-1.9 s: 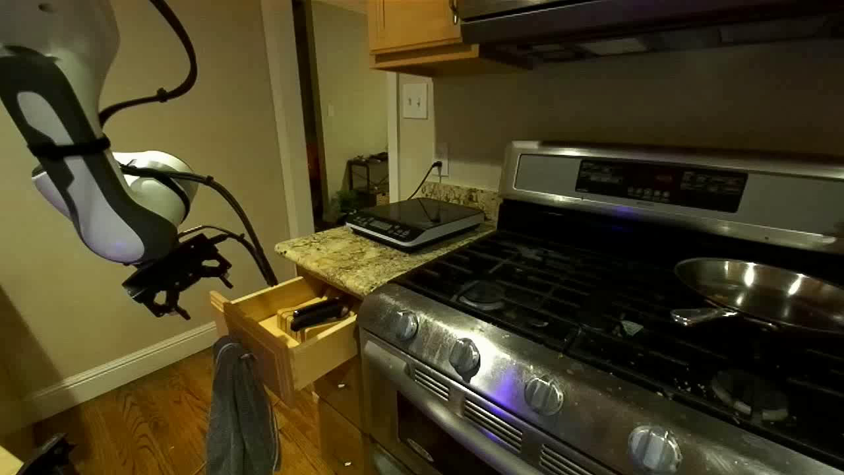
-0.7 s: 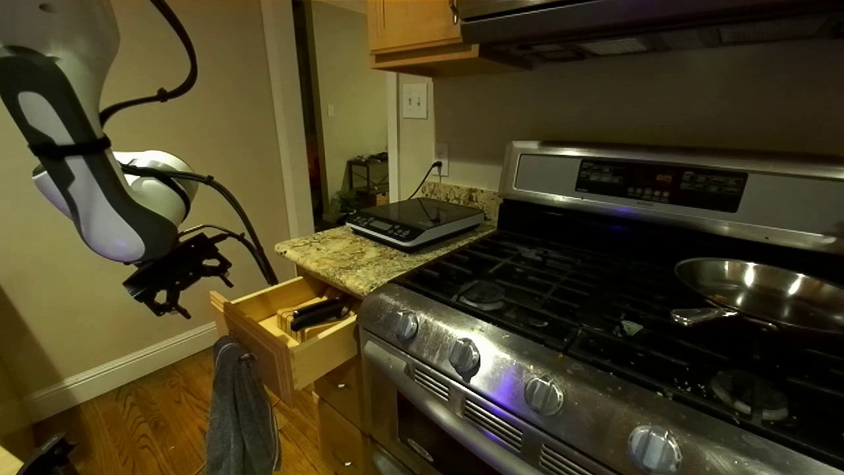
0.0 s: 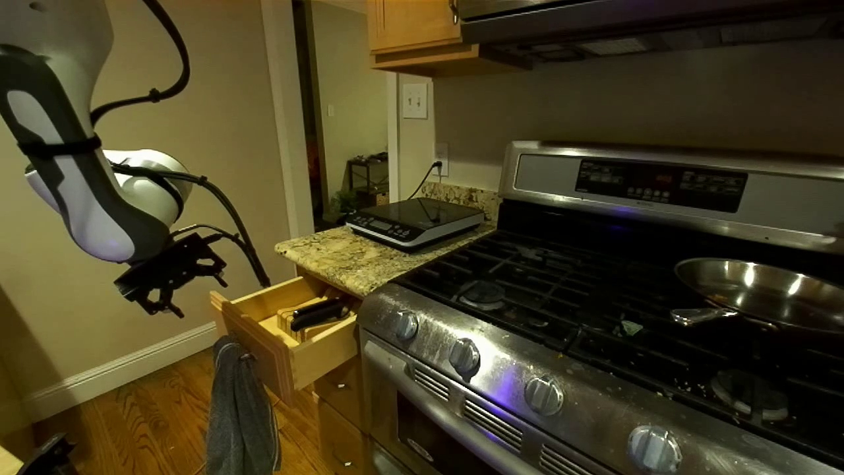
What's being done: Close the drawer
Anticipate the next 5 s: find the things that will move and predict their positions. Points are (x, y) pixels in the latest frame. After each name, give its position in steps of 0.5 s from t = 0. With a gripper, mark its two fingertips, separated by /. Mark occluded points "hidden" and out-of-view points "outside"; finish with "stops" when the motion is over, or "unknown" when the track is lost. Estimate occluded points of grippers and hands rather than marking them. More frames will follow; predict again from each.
wooden drawer: (289, 334) (289, 334) (289, 334) (289, 334) (289, 334) (289, 334) (289, 334) (293, 331) (306, 325) (318, 318) (328, 312)
gray towel: (241, 416) (241, 416) (241, 416) (241, 416) (241, 416) (241, 416) (241, 416) (243, 414) (262, 407) (285, 399) (306, 391)
gripper: (222, 286)/(183, 313) (211, 292)/(168, 316) (196, 306)/(149, 327) (196, 324)/(148, 340) (202, 337)/(180, 343) (216, 334)/(215, 334) (224, 353)/(221, 354) (238, 341)/(236, 342) (254, 322)/(252, 323) (282, 311)/(280, 312) (304, 304)/(301, 306)

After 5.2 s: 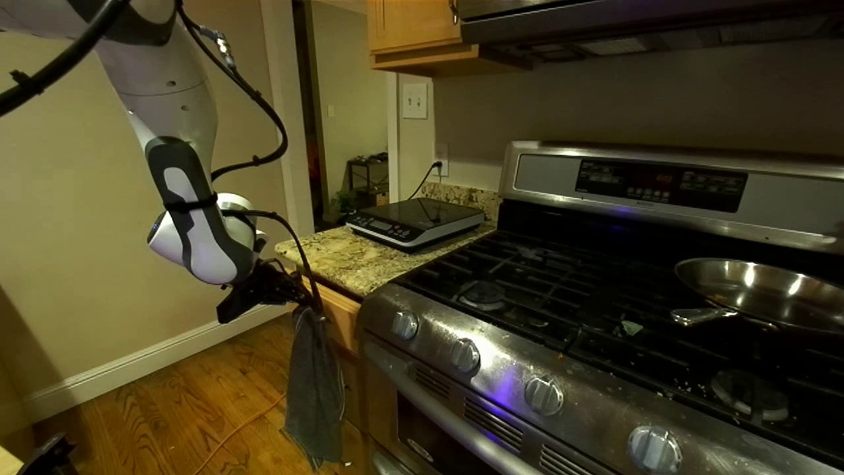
gripper: (308, 302)/(306, 303) (308, 303)/(306, 304) (306, 302)/(299, 306) (261, 297)/(239, 311) (224, 317)/(187, 333) (242, 317)/(209, 331) (274, 315)/(258, 321) (287, 302)/(284, 302) (308, 300)/(308, 300) (315, 307)/(314, 307) (316, 308)/(315, 307)

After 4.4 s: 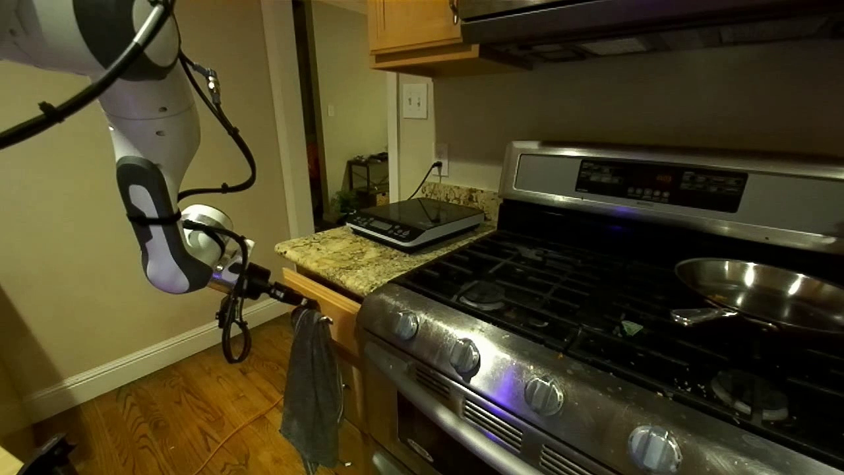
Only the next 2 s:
gripper: (315, 306)/(314, 305) (316, 308)/(315, 307) (320, 306)/(319, 305) (303, 298)/(299, 297) (243, 288)/(226, 287)

